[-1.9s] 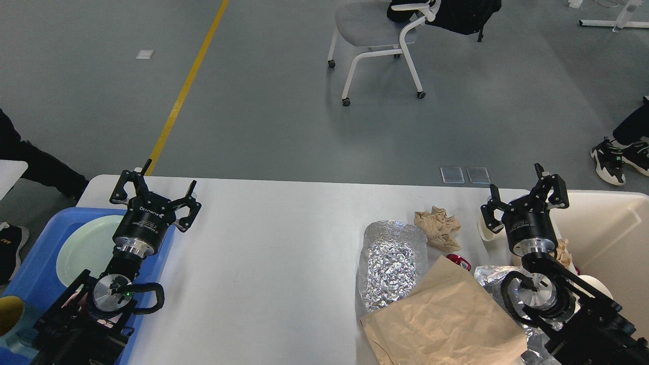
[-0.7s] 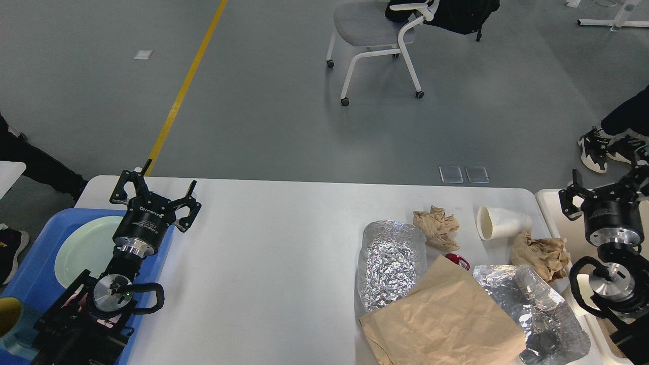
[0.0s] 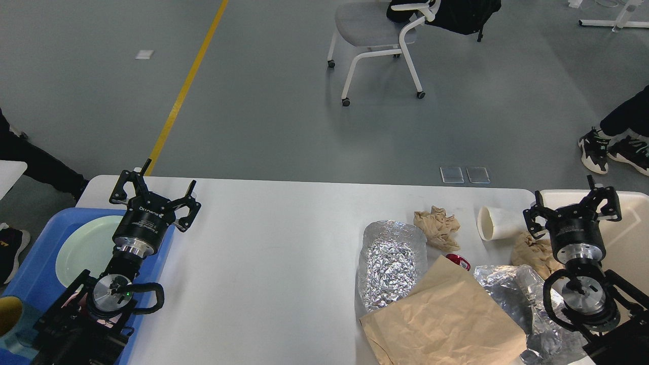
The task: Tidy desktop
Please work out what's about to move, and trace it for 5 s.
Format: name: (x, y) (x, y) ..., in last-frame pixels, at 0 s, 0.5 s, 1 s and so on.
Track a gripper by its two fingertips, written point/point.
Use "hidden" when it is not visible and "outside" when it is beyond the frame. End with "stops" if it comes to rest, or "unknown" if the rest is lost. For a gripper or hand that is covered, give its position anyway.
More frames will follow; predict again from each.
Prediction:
robot's right gripper: (594, 175)/(545, 189) (555, 147)/(510, 166) (553, 134)/(507, 153) (539, 117)/(508, 152) (476, 109)/(494, 142) (442, 191)/(493, 202) (447, 235)/(510, 234) (402, 292)/(456, 298) (386, 341)/(432, 345) (374, 358)/(420, 356) (391, 361)/(429, 357)

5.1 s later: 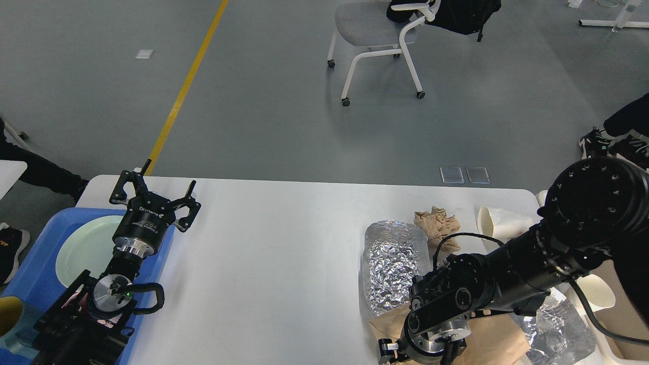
brown paper bag: (449, 330) (452, 335) (452, 335) (458, 322) (497, 261) (536, 201) (601, 192) (635, 228) (629, 257) (625, 275) (618, 295)
crinkled silver foil sheet: (394, 272) (407, 274) (411, 280) (413, 290) stops
robot's right gripper: (397, 361)/(426, 358) outside outside (418, 345)/(418, 345) (418, 269)/(418, 269) (502, 201)/(502, 201) (626, 167)/(626, 167) outside (639, 248)/(639, 248) (635, 267)/(635, 267) (627, 253)/outside

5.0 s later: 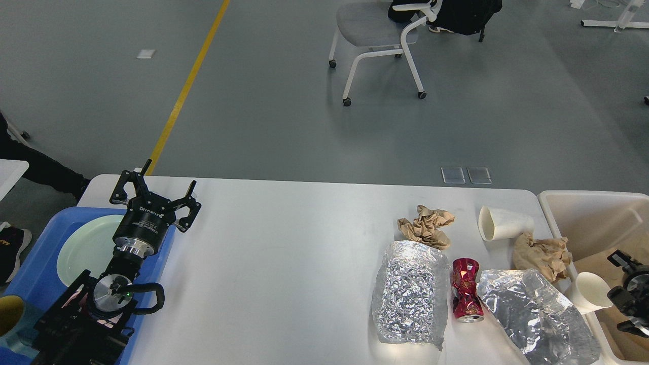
robot's right gripper: (627, 253)/outside (628, 237)/outside (586, 205)/(632, 226) (500, 196)/(554, 208) (468, 216)/(527, 222) (476, 241)/(527, 248) (453, 277)/(497, 290) (385, 273)/(422, 291) (359, 278)/(395, 288) (359, 289)/(394, 300) (367, 297)/(376, 301)

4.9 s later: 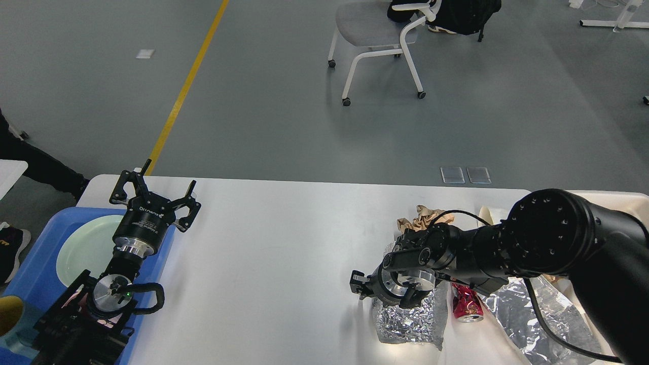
crinkled silver foil sheet: (411, 292) (407, 294) (407, 292) (447, 256) (515, 210) (596, 165) hidden hidden (640, 312) (632, 317) (621, 326)
robot's right gripper: (366, 297)/(377, 301) (375, 305)/(375, 305) (370, 303)/(370, 303) (388, 274)/(388, 274) (479, 202)/(479, 202) (523, 175)/(523, 175) outside outside outside (635, 270)/outside (638, 251)/outside

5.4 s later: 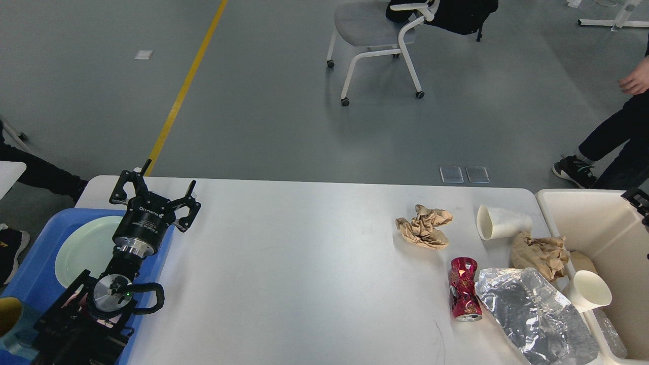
robot's right gripper: (644, 212)/outside (561, 176)/(612, 190) (490, 180)/(552, 184) (480, 199)/(544, 203) (480, 208)/(544, 213) (482, 265)/(536, 273) (489, 326)/(535, 327) (485, 345)/(522, 337) (497, 343)/(521, 338) (501, 344)/(517, 341) (506, 342)/(506, 342)

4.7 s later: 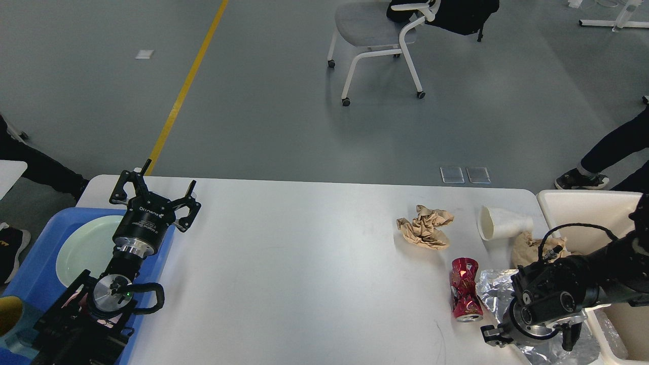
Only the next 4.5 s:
smooth silver foil bag: (538, 317) (538, 318) (540, 309) (563, 255) (609, 218) (635, 205) (635, 254) (634, 306) (629, 323) (625, 329)
robot's right gripper: (502, 342)/(513, 340) (505, 342)/(505, 342) (495, 328)/(495, 328) (514, 250)/(514, 250) (550, 197)/(550, 197) (629, 167)/(629, 167) outside outside (645, 283)/(645, 283) (646, 260)/outside

